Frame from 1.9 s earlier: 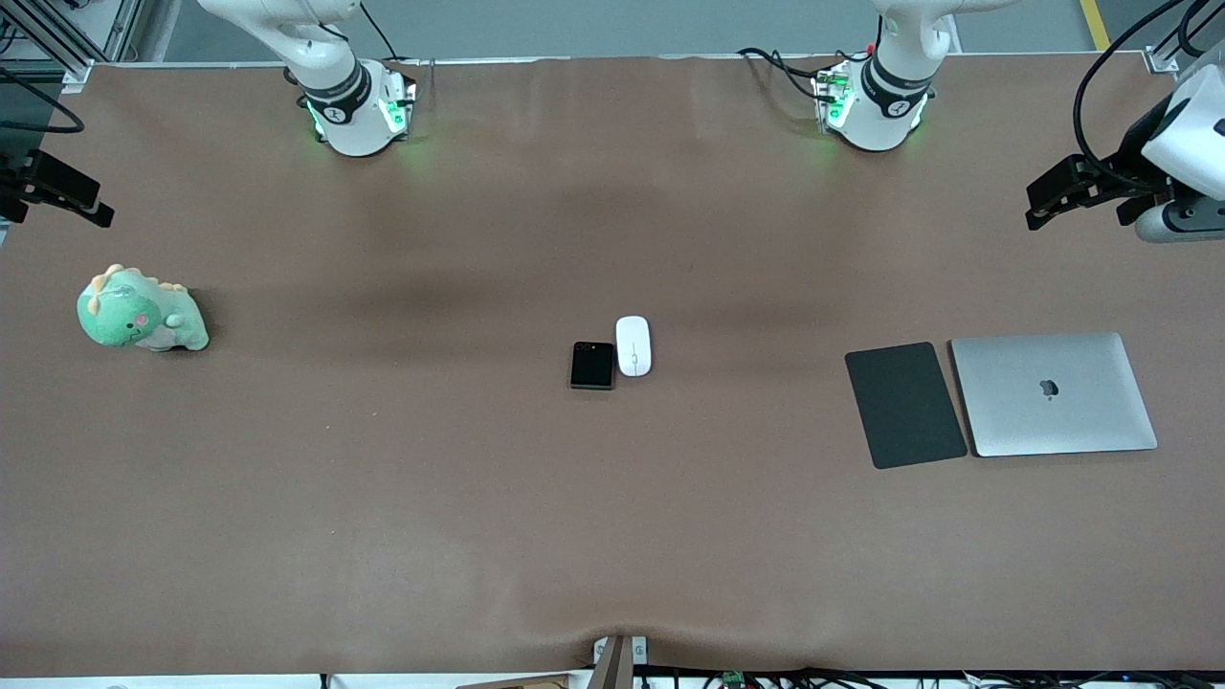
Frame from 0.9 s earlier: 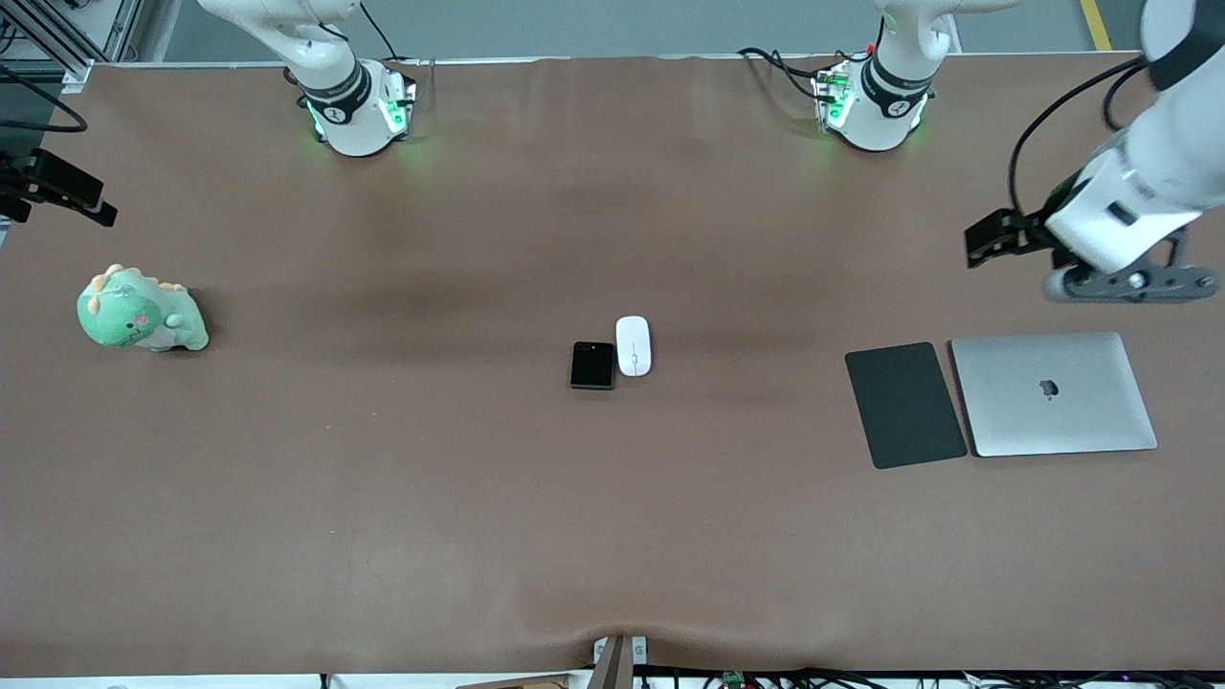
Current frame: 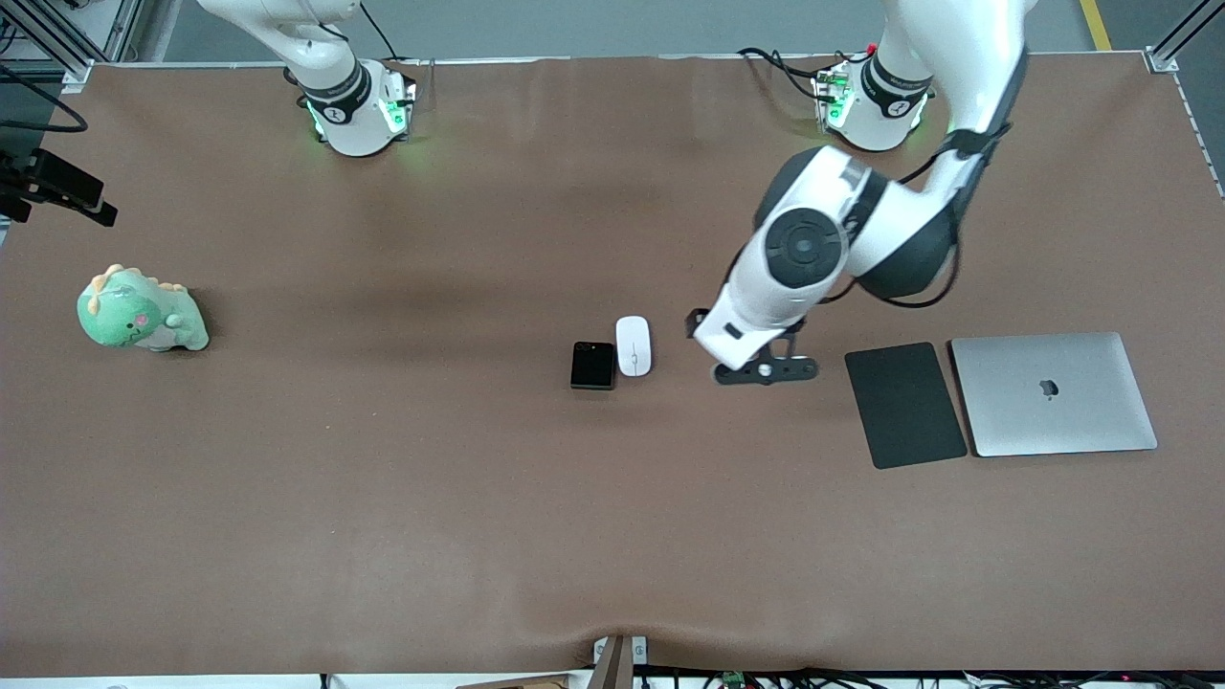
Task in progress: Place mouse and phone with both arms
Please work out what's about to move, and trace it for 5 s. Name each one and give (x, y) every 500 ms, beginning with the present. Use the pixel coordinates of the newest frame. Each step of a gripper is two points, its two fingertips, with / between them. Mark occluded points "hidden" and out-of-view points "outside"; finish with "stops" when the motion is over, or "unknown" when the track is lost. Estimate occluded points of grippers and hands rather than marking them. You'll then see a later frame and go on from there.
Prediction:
robot's left gripper: (708, 335)/(768, 332) (643, 350)/(695, 342) (617, 346)/(660, 340) (610, 350)/(651, 344) (611, 350)/(650, 344) (615, 352)/(651, 347) (616, 352)/(652, 347) (620, 351)/(655, 345) (619, 349)/(650, 343) (620, 349)/(650, 344) (653, 374)/(686, 367)
robot's right gripper: (33, 216)/(112, 219) (34, 216)/(114, 219) (34, 216)/(114, 219) (33, 216)/(113, 219) (30, 215)/(110, 219) (31, 215)/(110, 219) (31, 215)/(110, 219) (43, 223)/(122, 226) (171, 314)/(243, 307) (286, 384)/(350, 369) (336, 391)/(394, 375)

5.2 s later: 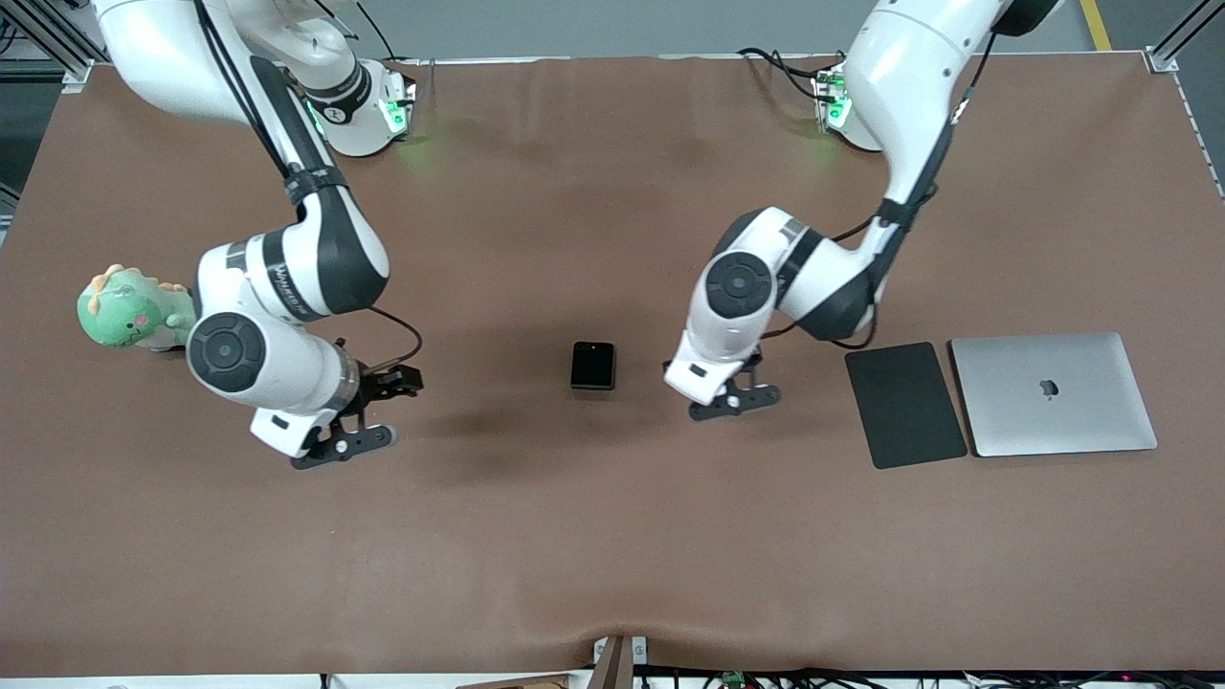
white computer mouse: hidden (806, 392) (882, 403) (903, 406) stops
small black phone: (593, 366) (593, 366) (593, 366) (593, 366) (593, 366) (593, 366) (593, 366) (593, 367) (574, 380) (514, 405) (423, 425)
robot's left gripper: (685, 384)/(719, 376) (794, 405)/(830, 400) (886, 416)/(921, 410) (889, 414)/(921, 408) (888, 414)/(919, 409) (885, 414)/(916, 410) (885, 414)/(916, 411) (893, 414)/(926, 411) (884, 416)/(933, 412) (903, 420)/(956, 416) (967, 408)/(1032, 400)
robot's right gripper: (353, 406)/(410, 389) (449, 398)/(504, 386) (510, 388)/(562, 385) (541, 378)/(593, 375) (556, 377)/(605, 374) (568, 375)/(617, 373) (569, 376)/(617, 374) (573, 375)/(613, 376) (563, 388)/(604, 391) (484, 413)/(528, 417) (396, 436)/(441, 440)

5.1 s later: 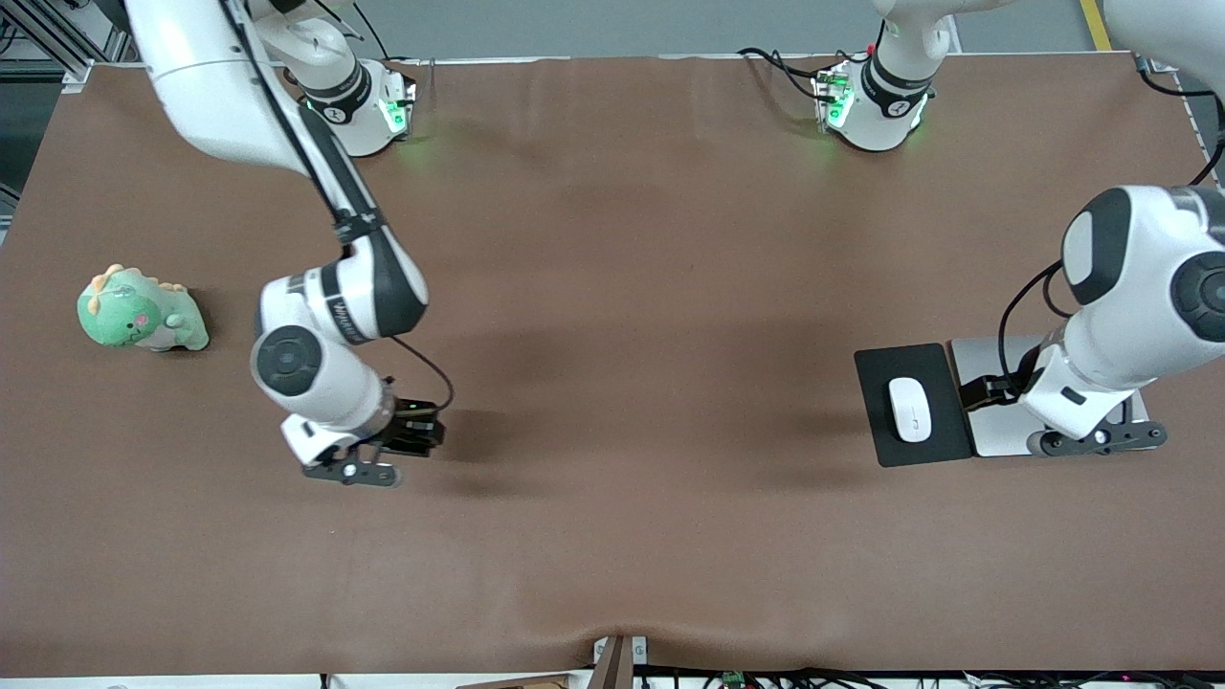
small black phone: (413, 427) (312, 400) (271, 382) (240, 366) stops
robot's left gripper: (971, 406)/(1037, 397) (1012, 348)/(1091, 338) (1026, 263)/(1111, 255) (1014, 237)/(1098, 231) (1007, 233)/(1090, 227) (1009, 232)/(1091, 225) (1014, 228)/(1097, 224) (1014, 228)/(1097, 224) (1014, 227)/(1098, 223) (1017, 224)/(1101, 220) (1022, 222)/(1107, 218)
robot's right gripper: (385, 437)/(429, 441) (288, 413)/(332, 416) (237, 391)/(278, 392) (218, 374)/(257, 374) (220, 371)/(259, 372) (221, 373)/(260, 374) (232, 386)/(280, 386) (197, 367)/(253, 368) (144, 307)/(208, 308) (90, 260)/(162, 260) (55, 205)/(132, 212)

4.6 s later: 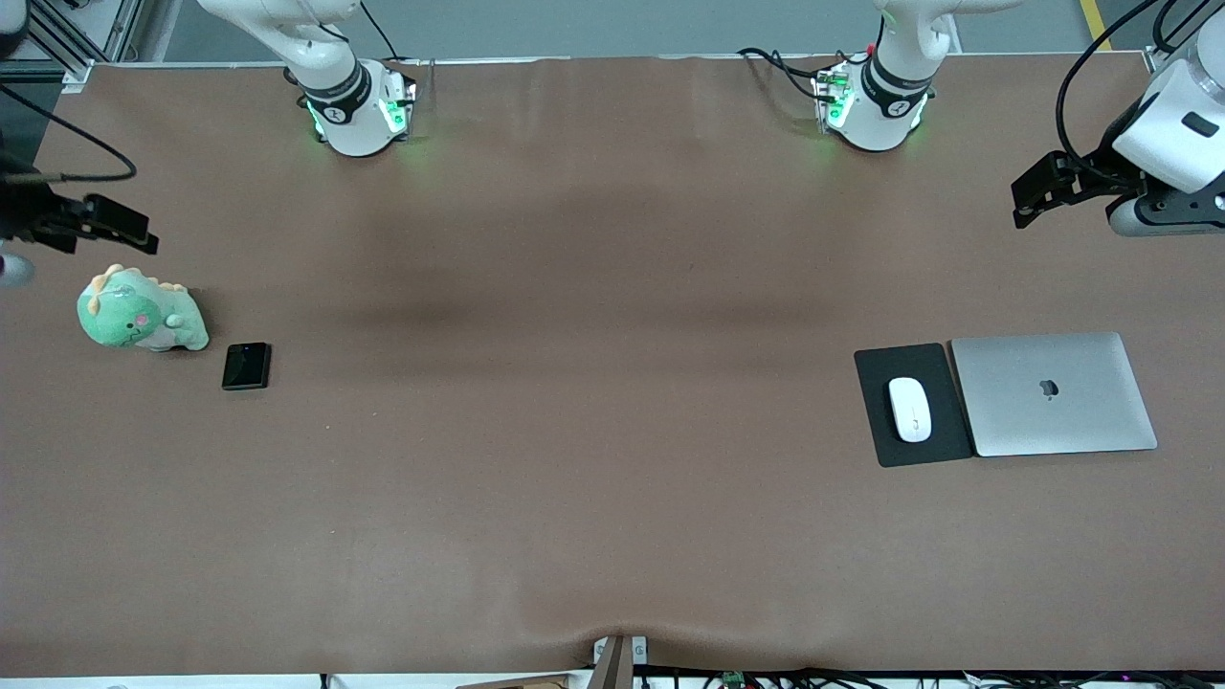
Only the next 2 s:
robot's right gripper: (79, 246)/(154, 247) (54, 206)/(130, 213) (58, 205)/(131, 214) stops

